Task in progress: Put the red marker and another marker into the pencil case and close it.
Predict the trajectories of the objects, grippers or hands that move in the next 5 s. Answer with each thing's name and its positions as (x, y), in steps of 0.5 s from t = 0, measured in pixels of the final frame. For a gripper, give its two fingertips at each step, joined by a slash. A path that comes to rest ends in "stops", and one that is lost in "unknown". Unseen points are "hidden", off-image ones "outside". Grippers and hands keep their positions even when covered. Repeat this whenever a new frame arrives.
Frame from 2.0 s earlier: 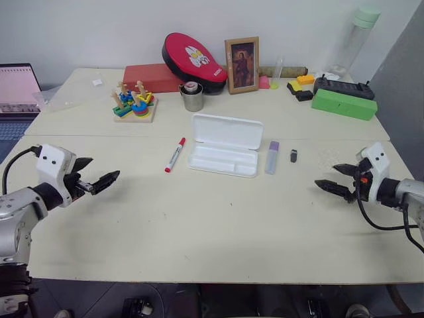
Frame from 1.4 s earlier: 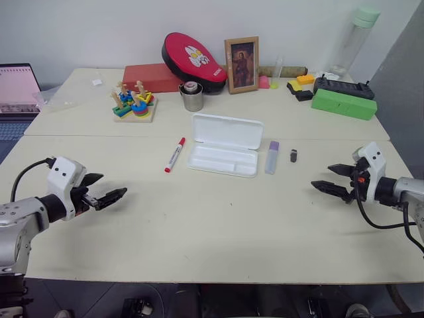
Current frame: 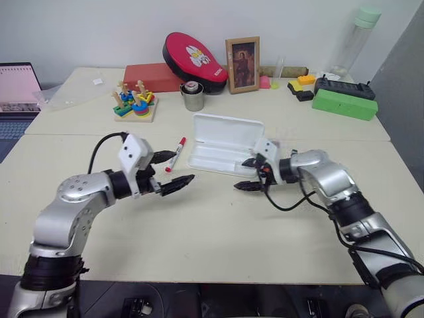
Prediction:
white plastic pencil case: (225, 146) (225, 146) (221, 152) (205, 186) stops
red-capped white marker: (175, 155) (175, 155) (175, 155) (175, 155) (175, 155) (175, 155) (173, 155) (169, 157) (180, 172) (192, 188) (202, 197)
left gripper: (177, 153)/(195, 176) (189, 144)/(207, 167) (187, 144)/(205, 166) (182, 165)/(198, 190) (165, 150)/(184, 170) (135, 127)/(156, 138) (161, 153)/(169, 166) (167, 158)/(169, 166) (177, 171)/(178, 179) (186, 184)/(187, 192) (195, 190)/(197, 201)
right gripper: (241, 164)/(234, 185) (235, 170)/(232, 178) (230, 179)/(227, 184) (224, 211)/(222, 216) (221, 188)/(218, 203) (223, 130)/(214, 164) (225, 115)/(211, 144) (230, 113)/(215, 144) (243, 121)/(231, 153) (256, 129)/(246, 163) (266, 139)/(256, 171)

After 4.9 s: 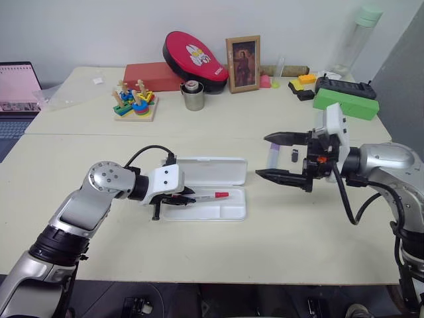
purple highlighter marker: (272, 158) (272, 158) (272, 158) (272, 158) (242, 166) (211, 175) (192, 199) (194, 208) (196, 213) (193, 216) (192, 216)
left gripper: (195, 192)/(196, 201) (197, 184)/(199, 204) (227, 122)/(243, 151) (230, 106)/(249, 136) (196, 143)/(214, 172) (163, 180)/(178, 209) (137, 205)/(154, 233) (139, 202)/(156, 230) (175, 147)/(194, 177) (226, 117)/(244, 147) (239, 114)/(255, 144)
right gripper: (264, 138)/(255, 172) (274, 145)/(260, 170) (273, 150)/(257, 165) (274, 161)/(258, 166) (250, 167)/(239, 175) (226, 174)/(219, 184) (209, 193)/(206, 204) (213, 203)/(204, 216) (235, 136)/(225, 164) (286, 144)/(275, 156) (295, 151)/(287, 157)

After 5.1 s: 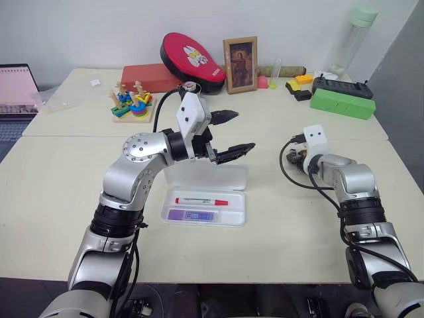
white plastic pencil case: (204, 195) (204, 195) (204, 192) (199, 191) (197, 190) stops
purple highlighter marker: (192, 216) (192, 216) (192, 215) (189, 214) (186, 213) stops
small black and grey eraser: (293, 156) (299, 131) (246, 195) (237, 208) (229, 207) (221, 212) (219, 218) (218, 225) (218, 227) (218, 227) (213, 221)
left gripper: (239, 114)/(255, 144) (232, 117)/(248, 148) (184, 171)/(193, 206) (189, 180)/(195, 219) (191, 178)/(197, 217) (190, 178)/(197, 217) (189, 179)/(196, 217) (187, 179)/(195, 217) (185, 186)/(191, 224) (182, 197)/(186, 237) (181, 194)/(185, 233)
right gripper: (295, 152)/(287, 157) (303, 129)/(295, 133) (246, 191)/(244, 199) (237, 203)/(235, 211) (230, 203)/(227, 211) (222, 208)/(219, 216) (224, 202)/(221, 220) (229, 196)/(227, 225) (227, 204)/(226, 234) (217, 217)/(215, 237) (215, 217)/(212, 226)

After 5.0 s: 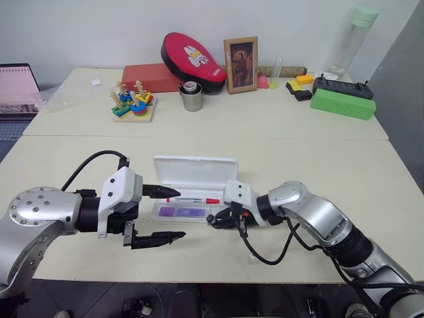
white plastic pencil case: (195, 189) (199, 181) (198, 186) stops
red-capped white marker: (193, 200) (198, 185) stops
purple highlighter marker: (184, 212) (187, 202) (188, 207) stops
small black and grey eraser: (213, 221) (217, 213) (212, 223) (207, 231) (207, 231) (208, 225) (212, 210) (217, 200) (219, 203) (221, 205) (223, 207)
left gripper: (181, 194)/(185, 233) (179, 192)/(184, 230) (178, 191)/(184, 229) (178, 192)/(183, 230) (176, 196)/(181, 235) (174, 196)/(180, 235) (171, 190)/(179, 227) (169, 185)/(179, 220) (161, 173)/(175, 206) (153, 162)/(170, 191) (140, 150)/(162, 175)
right gripper: (215, 217)/(212, 226) (219, 209)/(216, 219) (217, 206)/(209, 226) (213, 208)/(212, 234) (208, 218)/(208, 244) (207, 219)/(206, 242) (212, 206)/(211, 220) (217, 196)/(215, 204) (216, 169)/(211, 178) (214, 142)/(207, 152) (215, 132)/(209, 140)

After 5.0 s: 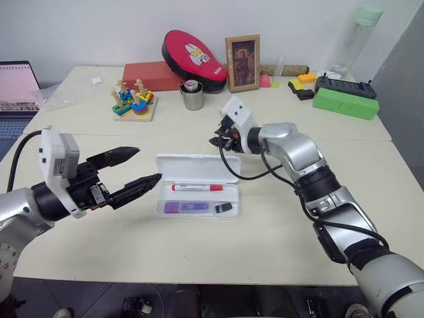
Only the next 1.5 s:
white plastic pencil case: (198, 186) (197, 199) stops
left gripper: (140, 150)/(162, 175) (142, 163)/(162, 190) (144, 174)/(162, 201) (107, 154)/(136, 166)
right gripper: (215, 132)/(209, 140) (202, 175)/(200, 178) (206, 196)/(204, 199) (266, 151)/(257, 167)

